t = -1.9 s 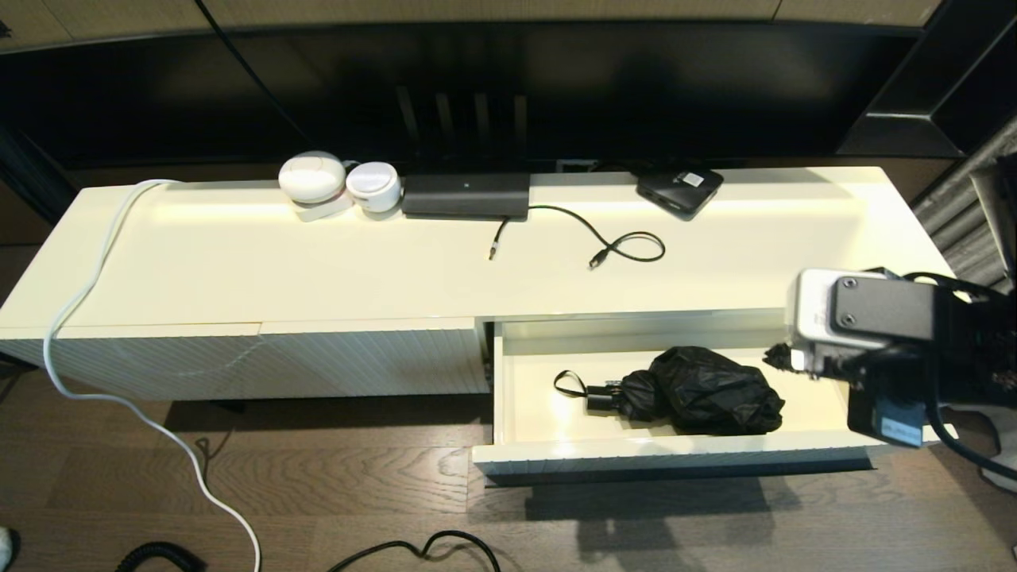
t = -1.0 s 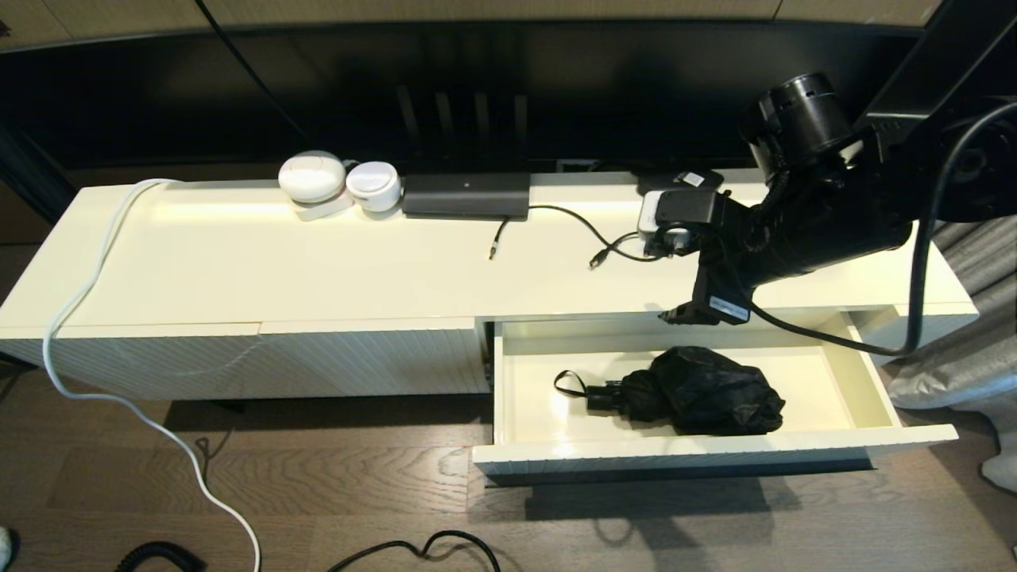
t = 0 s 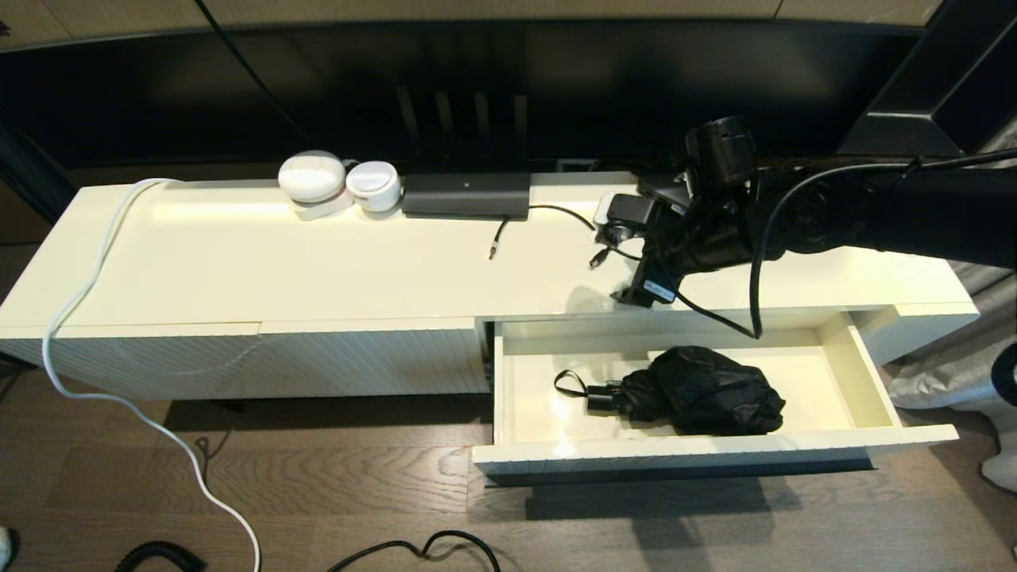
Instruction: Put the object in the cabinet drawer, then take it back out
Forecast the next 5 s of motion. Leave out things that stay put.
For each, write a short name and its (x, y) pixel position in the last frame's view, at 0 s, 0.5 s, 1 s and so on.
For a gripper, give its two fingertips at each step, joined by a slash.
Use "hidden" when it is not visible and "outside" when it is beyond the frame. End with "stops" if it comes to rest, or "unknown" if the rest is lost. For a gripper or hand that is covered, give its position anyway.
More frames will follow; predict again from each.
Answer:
robot's right gripper: (611, 296)/(637, 233) (616, 279)/(651, 222) (619, 275)/(663, 226) (609, 279)/(657, 236) (599, 282)/(650, 247) (597, 284)/(648, 252) (601, 280)/(648, 243) (601, 279)/(646, 242) (604, 283)/(646, 248) (607, 293)/(647, 259) (607, 295)/(646, 261)

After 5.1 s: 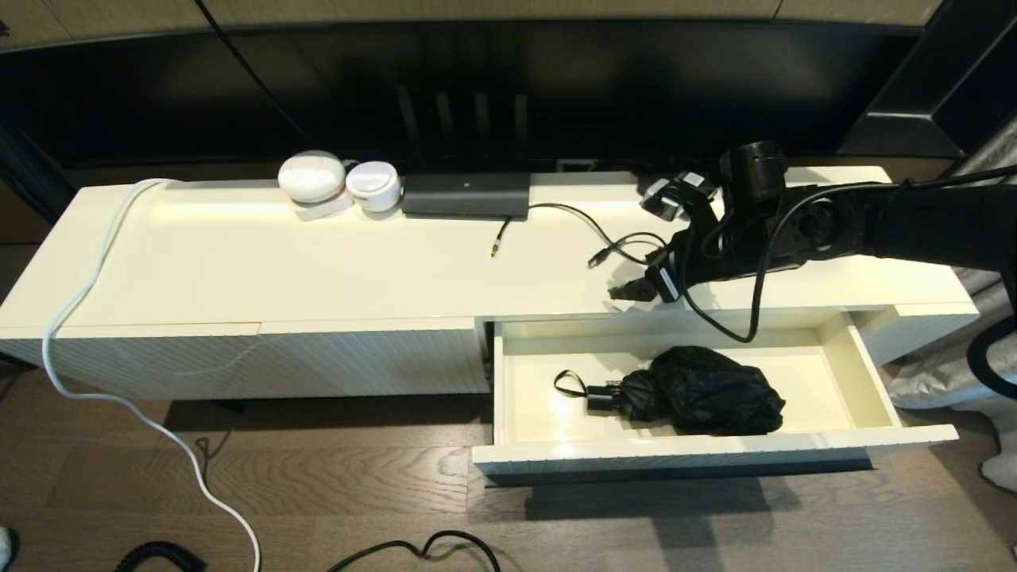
black USB cable: (583, 234) (585, 235) (585, 235) (585, 235) (585, 235) (585, 236) (588, 243) (591, 245) (603, 247) (630, 273) (655, 328)
robot's right gripper: (607, 294)/(646, 260) (613, 285)/(651, 251) (613, 292)/(650, 255) (616, 299)/(650, 258) (615, 296)/(649, 255) (617, 296)/(650, 254) (634, 285)/(641, 275) (639, 284)/(640, 283) (651, 276)/(652, 275) (704, 284)/(705, 283) (798, 312)/(798, 311)

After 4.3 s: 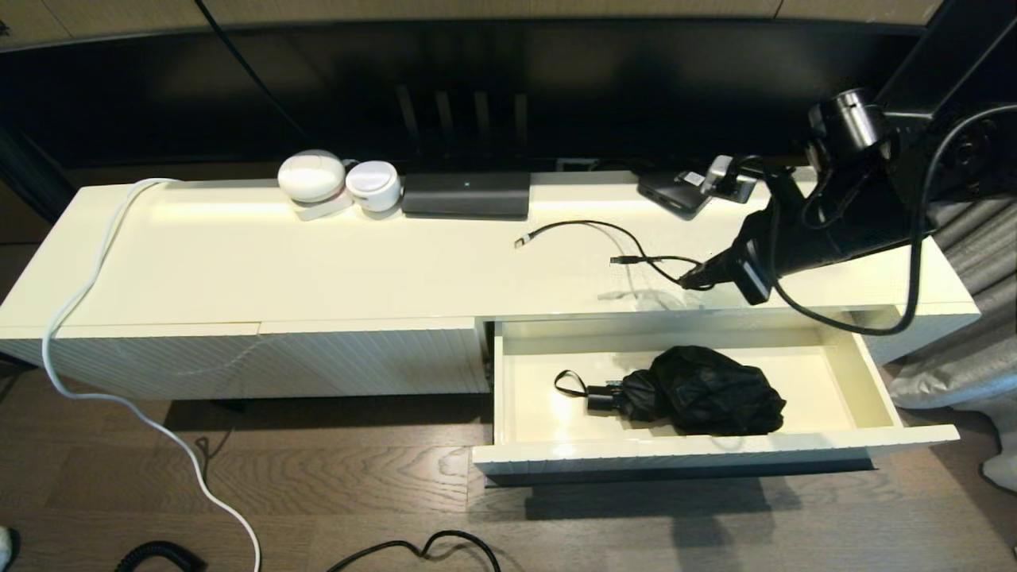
black USB cable: (621, 254) (646, 310) (671, 365) (688, 402) stops
robot's right gripper: (681, 282)/(681, 281) (761, 296)/(762, 295) (870, 358)/(870, 356) (879, 389)/(879, 387) (828, 439)/(828, 437) (818, 510)/(818, 508) outside outside outside outside (764, 540)/(764, 539)

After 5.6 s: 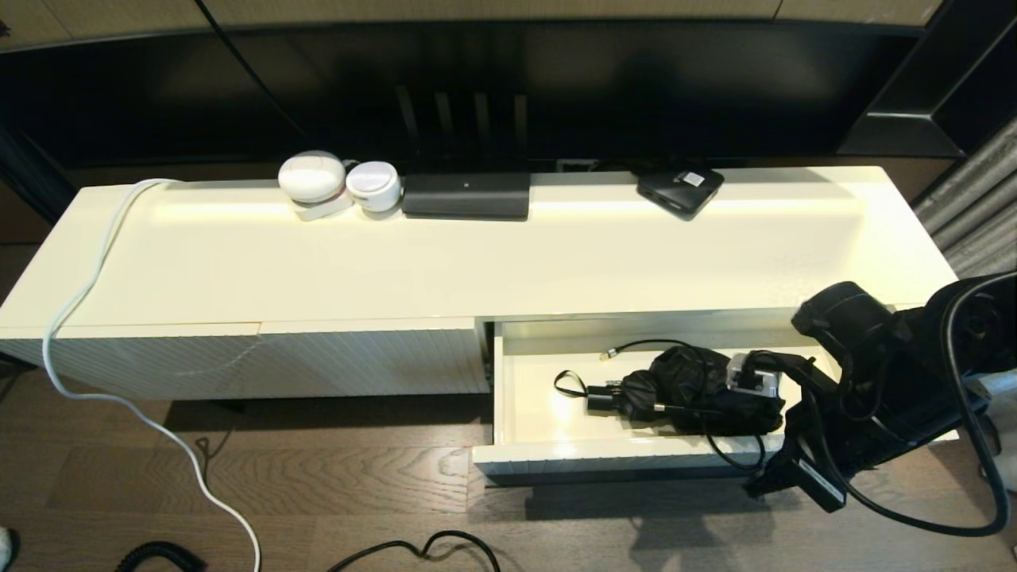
black USB cable: (688, 402) (685, 393) (684, 386) (685, 384) (687, 381) (692, 363) (701, 374) stops
robot's right gripper: (747, 491)/(747, 490) (735, 464)/(735, 463) (732, 430)/(733, 429) (734, 403)/(735, 402) (732, 404)/(733, 403) (728, 368)/(729, 368) (744, 386)/(745, 385) (757, 359)/(758, 358) (787, 451)/(788, 450) (783, 559)/(783, 557) (769, 561)/(770, 559)

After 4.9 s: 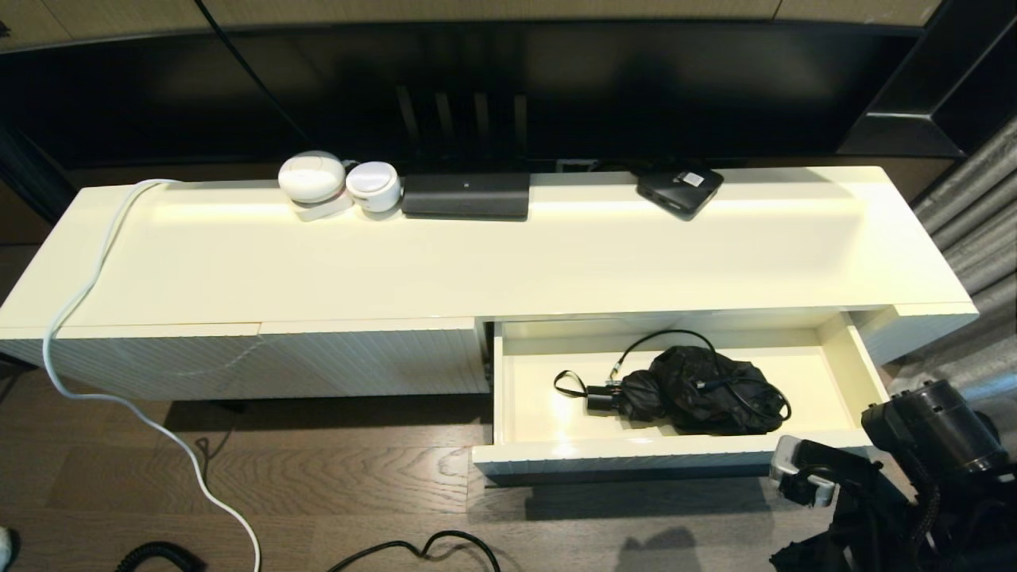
black USB cable: (702, 377) (702, 377) (702, 377) (702, 376) (701, 367) (695, 351) (691, 338) (688, 329) hidden hidden hidden
cream cabinet drawer: (693, 397) (693, 397) (693, 397) (693, 397) (691, 386) (687, 370) (684, 355) (681, 341) (678, 325) (675, 315) (672, 306)
black folded umbrella: (691, 392) (691, 392) (691, 392) (691, 392) (690, 381) (685, 365) (681, 351) (678, 338) (673, 320) (670, 311) (669, 307)
robot's right gripper: (776, 564)/(777, 562) (751, 520)/(752, 518) (738, 488)/(739, 487) (724, 472)/(725, 470) (719, 450)/(720, 449) (712, 429)/(713, 428) (699, 413)/(700, 412) (693, 392)/(694, 391) (688, 370)/(690, 369) (682, 359)/(683, 358) (675, 351)/(676, 350)

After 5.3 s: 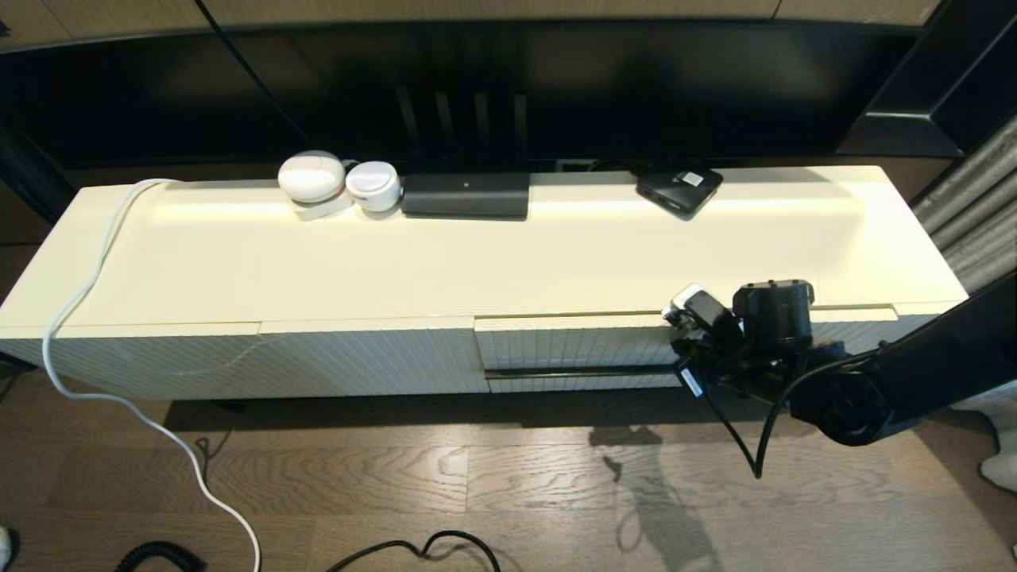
robot's right gripper: (672, 346)/(673, 345) (671, 346)/(672, 345) (707, 364)/(708, 363) (833, 453)/(834, 452) outside outside outside (785, 489)/(802, 442) (696, 487)/(719, 420) (673, 484)/(685, 411) (684, 472)/(685, 397)

